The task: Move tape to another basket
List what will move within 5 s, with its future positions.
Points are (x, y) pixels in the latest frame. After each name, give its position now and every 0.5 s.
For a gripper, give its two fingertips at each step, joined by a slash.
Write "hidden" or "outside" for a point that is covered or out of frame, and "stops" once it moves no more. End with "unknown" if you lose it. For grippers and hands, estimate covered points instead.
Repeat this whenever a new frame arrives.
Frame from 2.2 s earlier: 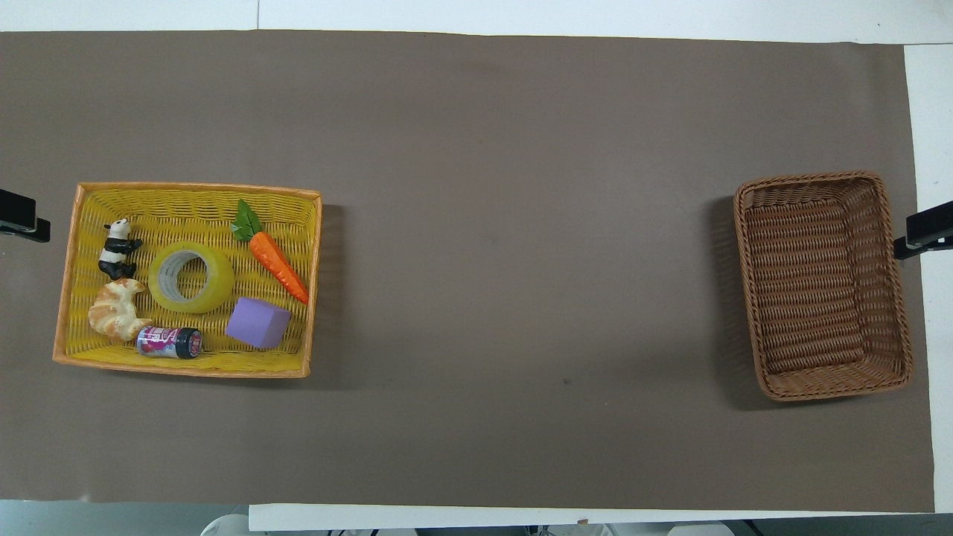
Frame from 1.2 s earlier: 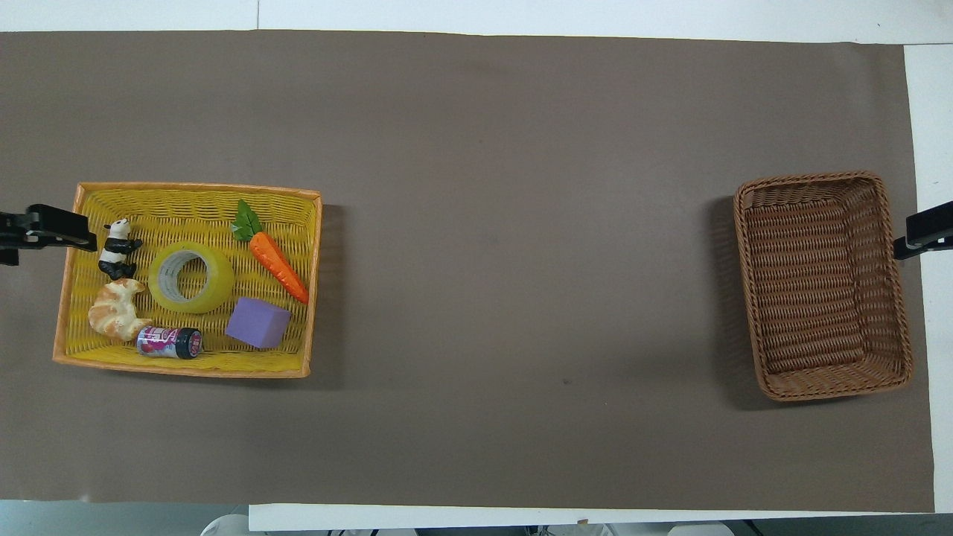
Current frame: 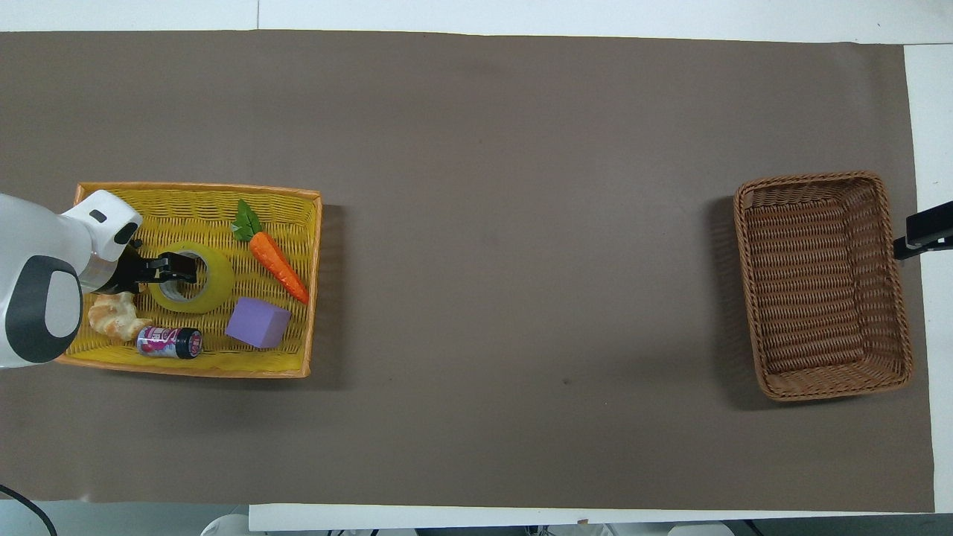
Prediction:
yellow tape roll: (191, 277) (191, 277) (192, 275) (205, 213) (333, 202) (383, 209) (378, 206) stops
robot's left gripper: (191, 276)/(137, 287) (195, 283)/(154, 291) (180, 285)/(168, 287) (156, 206)/(142, 209) (335, 212)/(322, 214) (363, 217)/(350, 220) (362, 217)/(349, 219) (356, 213)/(342, 216) stops
robot's right gripper: outside/(900, 250) outside/(900, 250) outside/(900, 250) outside/(900, 250) outside/(900, 250) outside/(882, 257) (819, 235)/(777, 221) (616, 191)/(581, 174) (502, 187)/(465, 164) (449, 198)/(411, 174) (428, 214)/(388, 193)

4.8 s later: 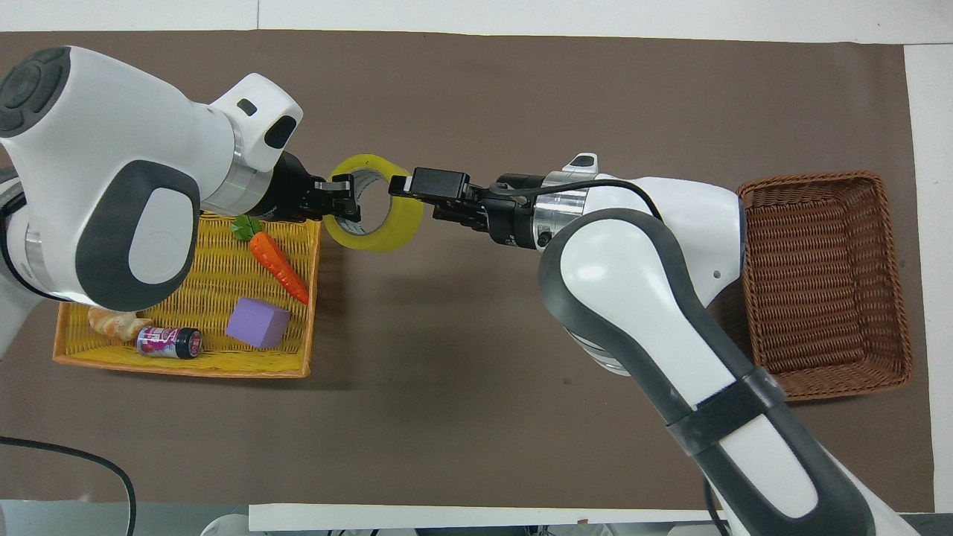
yellow tape roll: (372, 203) (374, 204) (374, 206) (375, 207) (372, 206) (374, 202) (426, 173) (602, 162) (753, 226) (801, 271) (820, 277)
robot's left gripper: (355, 213)/(341, 216) (355, 214)/(341, 217) (355, 215)/(342, 218) (357, 216)/(344, 219) (354, 215)/(341, 218) (356, 214)/(341, 218) (328, 190)/(269, 209) (160, 180)/(90, 196) (69, 201)/outside (50, 196)/outside (55, 196)/outside
robot's right gripper: (432, 211)/(392, 189) (425, 215)/(385, 195) (423, 215)/(383, 196) (417, 219)/(377, 200) (410, 217)/(385, 206) (411, 216)/(387, 205) (453, 192)/(433, 176) (627, 172)/(620, 154) (782, 239)/(787, 228) (815, 272)/(814, 267) (841, 277)/(842, 274)

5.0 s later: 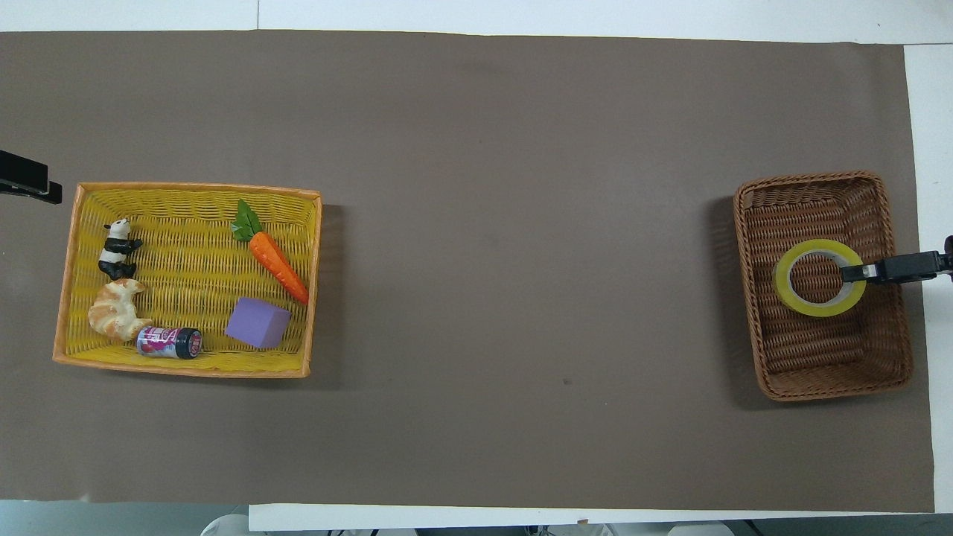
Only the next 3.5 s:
yellow tape roll: (820, 277) (813, 286) (804, 290) stops
robot's left gripper: (55, 196)/outside (61, 201)/outside (64, 212)/outside stops
robot's right gripper: (840, 277)/(841, 274) (834, 281)/(833, 281) (826, 285)/(824, 286) (830, 278)/(824, 285) (863, 249)/(846, 264) (894, 228)/(843, 236) (937, 235)/(860, 239) outside/(875, 236)

